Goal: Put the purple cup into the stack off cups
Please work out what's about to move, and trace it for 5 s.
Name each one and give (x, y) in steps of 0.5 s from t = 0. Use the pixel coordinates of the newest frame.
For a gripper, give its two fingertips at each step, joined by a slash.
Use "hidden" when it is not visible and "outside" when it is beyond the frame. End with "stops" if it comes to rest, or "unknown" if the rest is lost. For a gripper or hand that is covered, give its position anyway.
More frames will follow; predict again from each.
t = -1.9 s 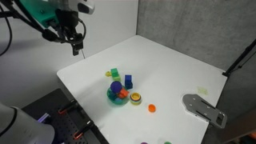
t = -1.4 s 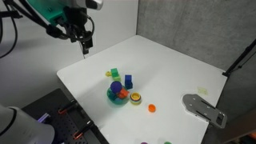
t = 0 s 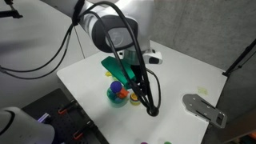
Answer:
gripper: (138, 99)/(126, 87) (152, 116)/(138, 102) (155, 117)/(141, 104) (153, 127)/(141, 110) (152, 142)/(142, 124) outside/(138, 132) outside/(137, 134) outside/(137, 136) (141, 142)/(139, 140) (142, 133)/(141, 132) (141, 111)/(140, 110)

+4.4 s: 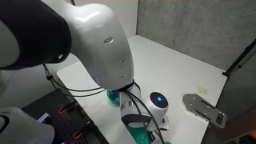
small purple cup: hidden hidden (139, 100) (138, 98) (138, 96) (137, 94) (136, 95) (136, 95) stops
gripper: (142, 137)/(141, 135) (142, 115)/(141, 114) (137, 97)/(136, 97) (134, 92)/(133, 91) (136, 91)/(135, 90) (135, 92)/(134, 91) (134, 91)/(133, 90) (134, 92)/(133, 91) (132, 95)/(131, 94) (135, 94)/(129, 90) (139, 87)/(130, 81)

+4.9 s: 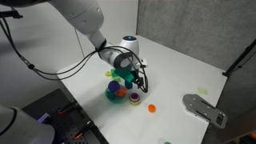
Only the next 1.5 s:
gripper: (138, 88)/(130, 82) (136, 81)/(127, 75) (129, 75)/(120, 67) (122, 64)/(111, 56)

